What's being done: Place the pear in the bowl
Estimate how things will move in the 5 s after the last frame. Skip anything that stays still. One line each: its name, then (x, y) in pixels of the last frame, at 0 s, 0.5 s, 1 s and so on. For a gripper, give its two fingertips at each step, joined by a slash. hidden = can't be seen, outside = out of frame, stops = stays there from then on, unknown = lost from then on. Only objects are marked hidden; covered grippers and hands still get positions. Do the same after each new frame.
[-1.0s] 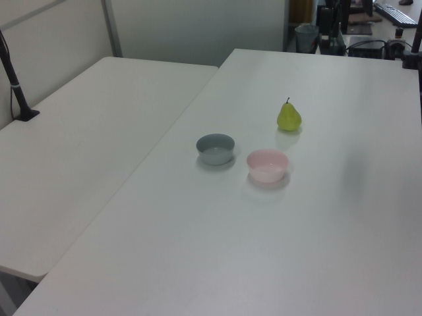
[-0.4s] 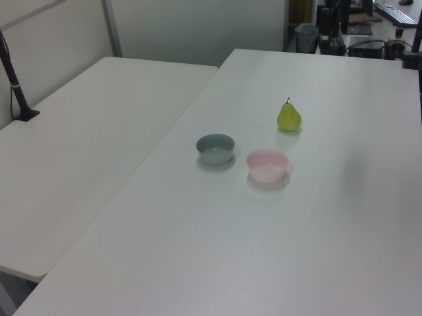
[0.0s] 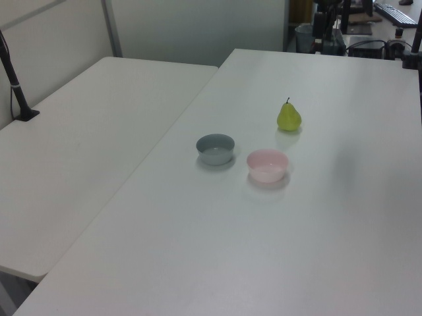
green pear: (289, 118) (289, 118) (289, 118) (289, 118) (288, 119) (284, 108) (287, 80) (280, 86) (273, 115) (266, 136) (269, 152)
gripper: (327, 40)/(318, 51) (311, 62)/(306, 73) (301, 90)/(296, 104) (295, 108)/(290, 122) (291, 116)/(287, 128) (289, 106)/(282, 117) (292, 79)/(284, 89) (286, 81)/(279, 92) (277, 113)/(270, 126) (270, 133)/(263, 147) (273, 148)/(266, 163)

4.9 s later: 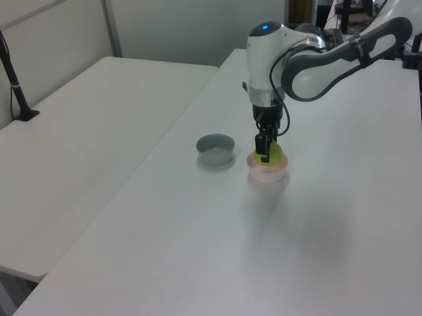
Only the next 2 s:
green pear: (268, 151) (269, 155) (264, 161) stops
gripper: (273, 148)/(265, 162) (273, 150)/(266, 165) (274, 146)/(265, 164) (275, 126)/(265, 143) (301, 77)/(294, 92)

